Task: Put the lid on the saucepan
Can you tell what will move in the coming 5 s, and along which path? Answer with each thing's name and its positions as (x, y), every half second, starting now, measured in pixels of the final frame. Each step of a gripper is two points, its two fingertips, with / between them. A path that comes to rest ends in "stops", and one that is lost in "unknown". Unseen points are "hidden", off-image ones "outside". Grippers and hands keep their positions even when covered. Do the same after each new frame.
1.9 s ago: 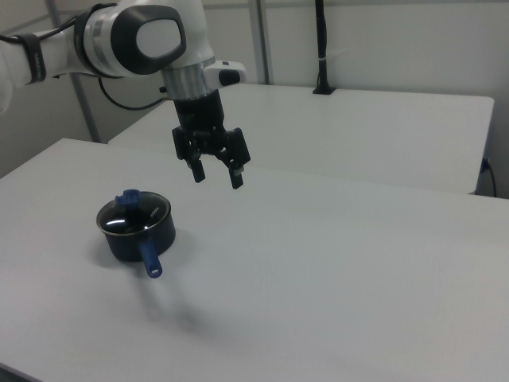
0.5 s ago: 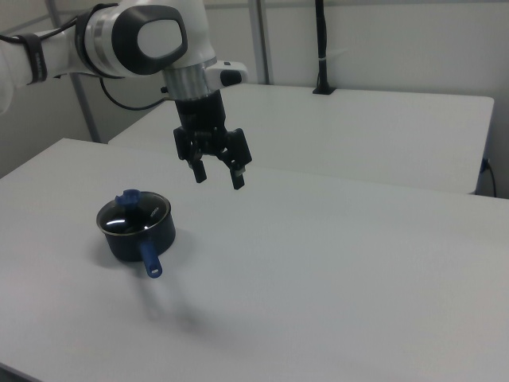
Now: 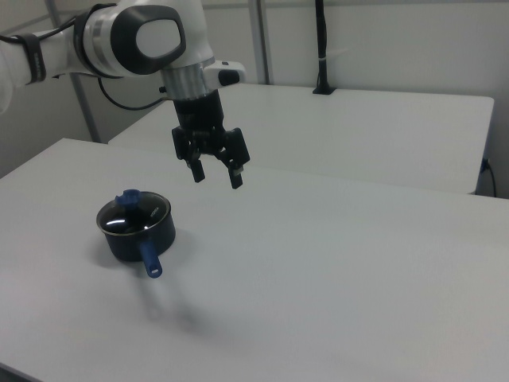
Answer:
gripper: (238, 186)/(204, 181) (237, 190)/(202, 184) (236, 189)/(202, 184) (236, 189)/(201, 184) (236, 189)/(201, 184) (236, 189)/(201, 184) (227, 194)/(194, 184) (230, 210)/(197, 200) (241, 213)/(209, 204) (249, 219)/(217, 211) (234, 204)/(201, 198)

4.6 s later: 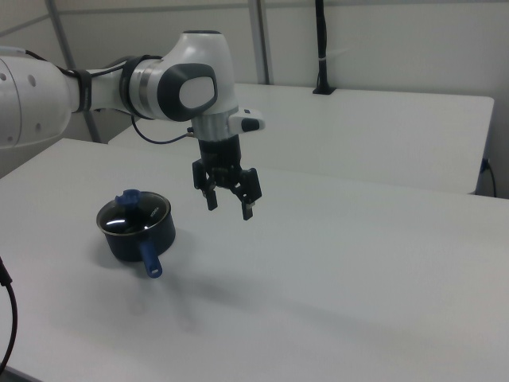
gripper: (249, 218)/(216, 210) (227, 201)/(195, 196) (204, 191)/(171, 188) (163, 184)/(134, 179) (146, 194)/(121, 188) (146, 198)/(120, 192) (150, 206)/(121, 202) (149, 207)/(121, 203) (144, 207)/(120, 204) (140, 204)/(121, 201) (140, 199)/(122, 196)

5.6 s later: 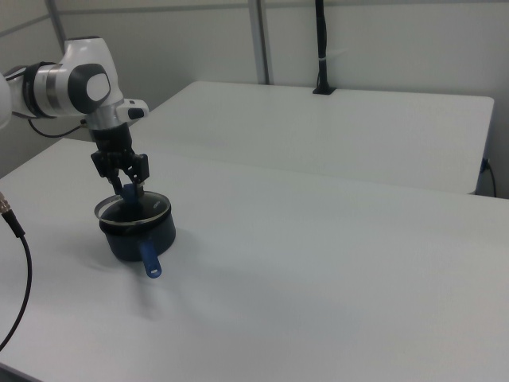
glass lid with blue knob: (132, 207) (134, 205) (136, 205) (137, 207) (135, 211) (132, 215) (128, 220) (125, 224) (125, 225) (127, 225) (131, 223)
dark blue saucepan: (138, 229) (138, 229) (138, 229) (138, 229) (137, 230) (135, 232) (132, 238) (130, 241) (130, 243) (131, 243) (135, 242)
gripper: (140, 196)/(122, 193) (141, 193)/(123, 190) (141, 199)/(124, 195) (141, 201)/(124, 197) (140, 204)/(123, 200) (136, 208)/(118, 205) (133, 213)/(114, 211) (131, 216)/(111, 215) (131, 218)/(111, 216) (139, 220)/(108, 218) (160, 188)/(130, 185)

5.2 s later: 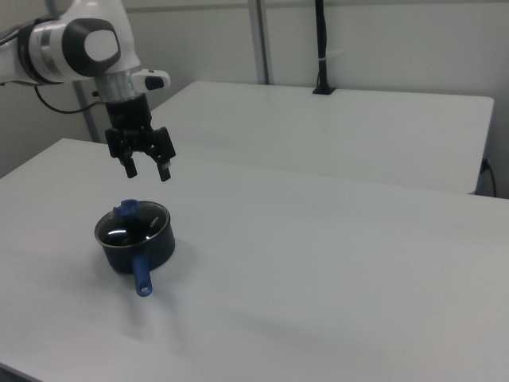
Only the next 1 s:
gripper: (166, 181)/(135, 178) (164, 184)/(134, 182) (182, 181)/(151, 178)

